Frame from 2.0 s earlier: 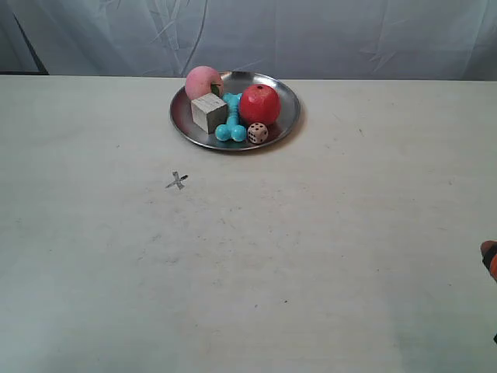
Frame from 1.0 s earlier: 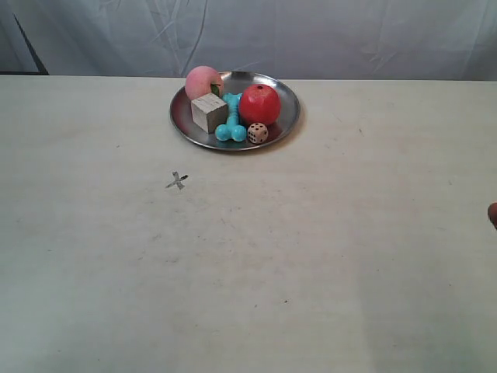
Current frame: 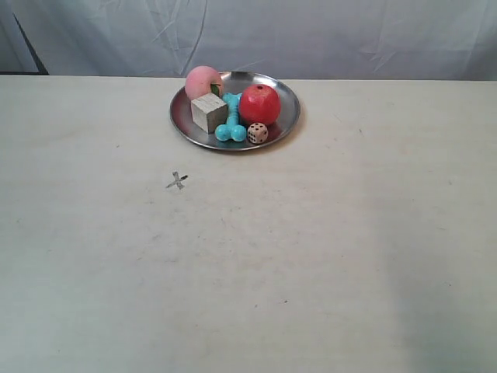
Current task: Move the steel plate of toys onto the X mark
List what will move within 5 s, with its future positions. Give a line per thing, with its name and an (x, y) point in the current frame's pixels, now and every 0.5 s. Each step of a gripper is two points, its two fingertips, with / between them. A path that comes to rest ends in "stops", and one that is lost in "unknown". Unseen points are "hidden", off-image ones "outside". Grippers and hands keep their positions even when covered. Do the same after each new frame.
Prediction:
robot's left gripper: outside outside (179, 67)/(179, 67) (174, 61)/(175, 61) (174, 114)/(182, 100) (174, 115)/(183, 101) (147, 112)/(155, 100) (172, 118)/(185, 110) (172, 122)/(184, 116) (178, 122)/(189, 117) (178, 122)/(188, 117)
robot's right gripper: outside (381, 94)/(382, 94) (298, 101)/(298, 101) (305, 109)/(307, 110) (299, 123)/(315, 137) (291, 124)/(303, 140) (291, 123)/(303, 140) (284, 125)/(296, 142) (279, 128)/(291, 144) stops

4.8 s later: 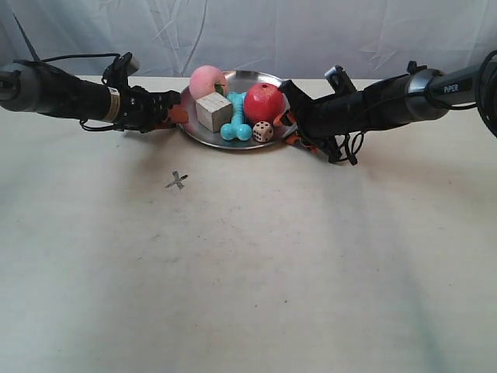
round steel plate: (240, 110) (241, 106) (239, 110) (223, 121) (215, 127) (215, 127) (215, 127) (214, 128) (212, 131) stops
pink toy peach: (208, 84) (208, 82) (207, 84) (188, 94) (176, 100) (175, 102) (174, 103) (173, 104) (170, 107) stops
wooden cube: (214, 112) (215, 110) (214, 112) (207, 118) (203, 121) (203, 121) (203, 121) (202, 122) (201, 126) stops
turquoise toy bone: (237, 117) (238, 114) (237, 117) (229, 126) (226, 131) (226, 131) (226, 131) (226, 131) (224, 134) stops
red toy apple: (264, 103) (266, 100) (263, 102) (257, 110) (255, 114) (255, 114) (255, 114) (254, 115) (252, 118) stops
small wooden die: (262, 131) (264, 129) (262, 131) (256, 140) (252, 145) (252, 145) (252, 145) (252, 145) (252, 148) stops
robot's left gripper: (178, 122)/(189, 117) (182, 121)/(185, 120) (190, 123)/(191, 123) (193, 122)/(194, 122) (181, 119)/(181, 119) (186, 121)/(187, 120) (185, 122)/(188, 117) (138, 83)/(139, 83) (81, 31)/(81, 31) (114, 55)/(114, 55) (109, 57)/(110, 57)
robot's right gripper: (274, 129)/(287, 145) (283, 137)/(286, 140) (281, 139)/(284, 142) (271, 146)/(272, 147) (270, 147)/(271, 149) (270, 147)/(271, 149) (270, 148)/(272, 149) (270, 148)/(271, 150) (270, 152)/(271, 153) stops

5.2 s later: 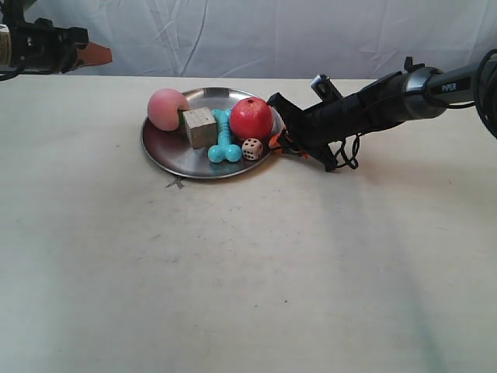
round steel plate: (210, 133) (210, 133) (210, 133) (210, 133) (211, 133) (213, 133) (216, 133) (220, 132) (221, 123) (211, 128) (195, 144)
pink toy peach: (168, 110) (168, 110) (168, 110) (168, 110) (168, 110) (170, 109) (174, 107) (177, 105) (179, 93) (166, 98) (145, 116)
wooden cube: (200, 127) (200, 127) (200, 127) (200, 127) (200, 128) (202, 128) (205, 127) (207, 126) (210, 117) (199, 123) (182, 140)
turquoise toy bone: (224, 136) (224, 136) (224, 136) (224, 136) (224, 136) (225, 137) (228, 137) (231, 136) (233, 129) (224, 135) (210, 151)
red toy apple: (251, 119) (251, 119) (251, 119) (251, 119) (251, 119) (254, 120) (257, 120) (260, 121) (263, 116) (257, 121) (244, 133)
small wooden die: (252, 149) (252, 149) (252, 149) (252, 149) (253, 149) (254, 151) (257, 151) (259, 153) (260, 148) (252, 157) (241, 171)
robot's left gripper: (109, 57)/(111, 57) (42, 18)/(43, 18) (56, 84)/(56, 84) (116, 131)/(116, 131) (141, 161)/(148, 156) (138, 159)/(153, 149) (159, 152)/(169, 146) (164, 149)/(167, 146) (167, 143)/(170, 141) (154, 148)/(156, 146) (141, 167)/(143, 166)
robot's right gripper: (273, 150)/(275, 152) (272, 152)/(274, 153) (273, 151)/(274, 153) (273, 151)/(274, 153) (271, 152)/(273, 154) (270, 154)/(272, 156) (272, 154)/(274, 155) (272, 153)/(274, 155) (274, 151)/(275, 152) (266, 154)/(268, 156) (265, 171)/(266, 172)

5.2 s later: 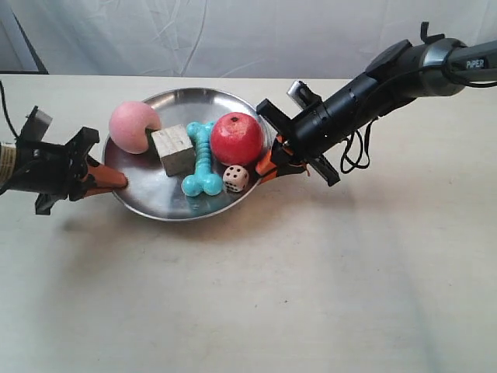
round steel plate: (187, 154) (168, 174) (156, 187) (155, 189) (156, 189) (160, 185) (166, 185) (167, 192) stops
pink toy peach: (134, 127) (116, 147) (105, 162) (104, 167) (105, 168) (109, 161) (118, 157) (119, 164) stops
wooden cube: (173, 150) (156, 169) (144, 182) (144, 185) (144, 185) (150, 180) (158, 181) (156, 187) stops
turquoise toy bone: (203, 159) (185, 178) (174, 191) (173, 192) (174, 191) (180, 188) (187, 190) (185, 196) stops
red toy apple: (237, 139) (218, 158) (206, 169) (205, 170) (204, 169) (210, 166) (223, 171) stops
small wooden die: (235, 179) (218, 196) (206, 207) (206, 206) (207, 204) (215, 203) (221, 208) (218, 213) stops
robot's left gripper: (127, 183)/(128, 182) (107, 203)/(109, 202) (91, 216)/(93, 215) (81, 223)/(94, 210) (82, 222)/(96, 208) (86, 219)/(95, 208) (96, 209)/(97, 207) (90, 211)/(92, 209) (82, 218)/(95, 204) (65, 189)/(65, 188) (40, 140)/(40, 140)
robot's right gripper: (256, 175)/(258, 176) (239, 192)/(240, 194) (227, 205)/(229, 206) (227, 201)/(228, 202) (221, 196)/(233, 206) (228, 190)/(249, 205) (240, 185)/(261, 201) (230, 193)/(253, 208) (239, 198)/(262, 211) (285, 165)/(288, 166) (331, 103)/(331, 103)

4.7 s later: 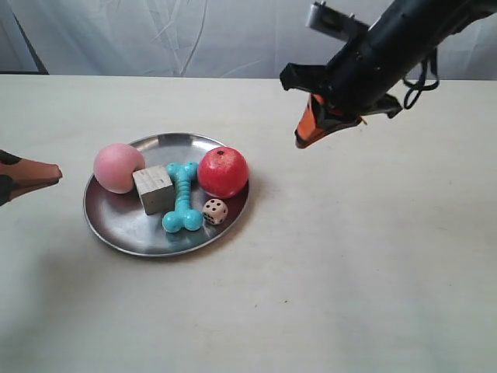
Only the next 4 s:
robot's left gripper: (59, 177)/(59, 177) (34, 118)/(34, 118) (82, 152)/(82, 152) (90, 183)/(91, 183) (91, 185)/(91, 185) (68, 160)/(68, 160) outside outside outside
robot's right gripper: (299, 137)/(299, 137) (344, 98)/(344, 98) (455, 159)/(455, 159) (476, 185)/(476, 185) outside outside outside stops

